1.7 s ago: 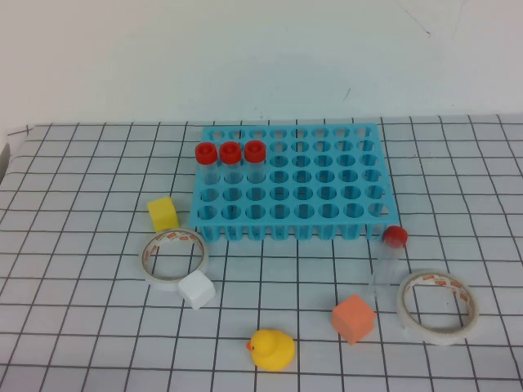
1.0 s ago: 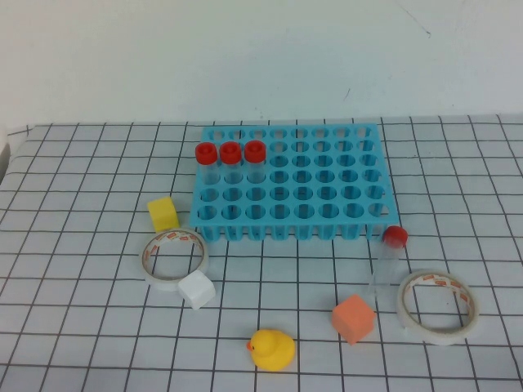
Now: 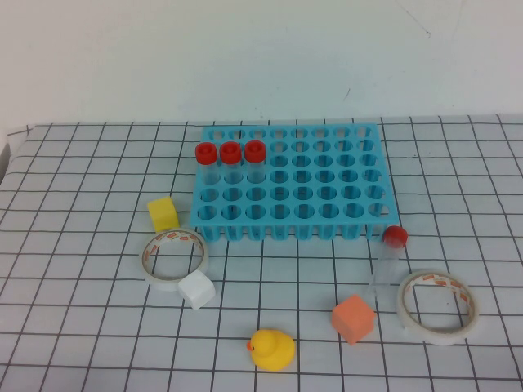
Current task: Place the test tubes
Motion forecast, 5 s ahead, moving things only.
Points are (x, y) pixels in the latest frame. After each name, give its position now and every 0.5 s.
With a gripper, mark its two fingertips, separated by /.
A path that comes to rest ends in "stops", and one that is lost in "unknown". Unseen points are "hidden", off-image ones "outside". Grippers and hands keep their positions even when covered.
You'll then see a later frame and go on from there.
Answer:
left gripper: outside outside outside outside (2, 269)/(8, 273) (18, 281)/(25, 284) (38, 296)/(45, 299) (47, 301)/(54, 304) (49, 304)/(57, 307) (51, 307)/(58, 310) (52, 308)/(59, 311)
right gripper: outside outside outside outside outside outside (503, 226)/(501, 214) (407, 249)/(401, 235) (372, 275)/(350, 256) (395, 270)/(360, 263) (403, 273)/(366, 276)

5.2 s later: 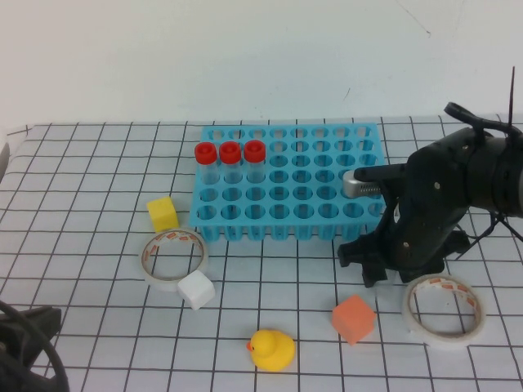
clear test tube with red cap: (391, 266) (397, 267) (433, 261) (436, 172) (364, 94) (207, 100) (109, 187) (77, 219) (66, 226) (59, 228) (59, 226)
white tape roll: (444, 310) (457, 314) (480, 322) stops
left gripper: (52, 309)/(60, 312) (52, 309)/(60, 312) (52, 309)/(60, 312) (54, 307)/(62, 310) (34, 277)/(42, 280) (1, 214)/(7, 219) (0, 184)/(13, 192) (2, 177)/(43, 190) (17, 176)/(71, 185) (31, 168)/(78, 174) (39, 166)/(79, 173)
right gripper: (407, 280)/(369, 283) (409, 279)/(386, 282) (448, 265)/(422, 268) (446, 195)/(427, 195) (365, 125)/(364, 117) (198, 122)/(220, 104) (101, 206)/(123, 183) (66, 238)/(88, 212) (58, 249)/(80, 218) (54, 255)/(74, 222) (54, 256)/(74, 219)

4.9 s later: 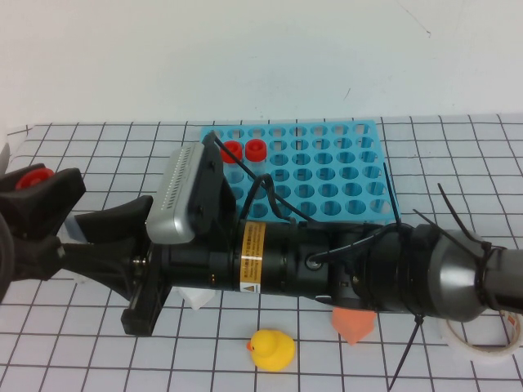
clear test tube with red cap: (59, 226) (60, 223) (59, 218) (51, 213) (47, 211) (47, 210) (45, 210) (38, 211) (27, 209) (27, 208) (35, 209)
left gripper: (38, 167)/(78, 174) (39, 162)/(79, 170) (39, 158)/(79, 167) (29, 152)/(69, 161) (26, 149)/(66, 160) (27, 149)/(67, 161) (26, 147)/(66, 161) (20, 149)/(61, 164) (6, 145)/(44, 158) (2, 146)/(38, 155) (5, 153)/(43, 158)
right gripper: (54, 255)/(74, 222) (54, 260)/(77, 209) (107, 274)/(112, 250) (236, 250)/(235, 231) outside outside outside outside outside outside outside

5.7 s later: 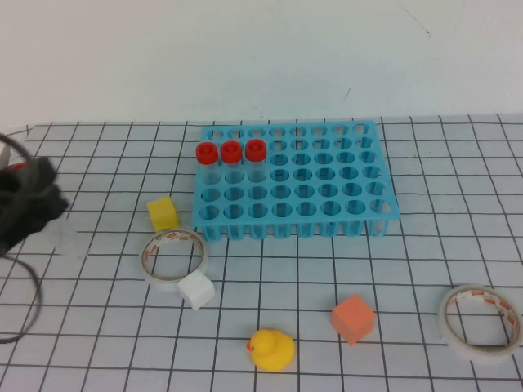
clear test tube with red cap: (46, 211) (211, 159) (275, 122) (287, 143) (278, 147) (277, 153) (278, 160) (280, 165) (282, 171) stops
left gripper: (10, 163)/(48, 163) (189, 107)/(225, 117) (263, 76)/(295, 84) (277, 102)/(306, 106) (264, 105)/(292, 108) (265, 108)/(292, 112) (261, 81)/(293, 86) (256, 46)/(293, 53) (250, 11)/(293, 20) outside outside

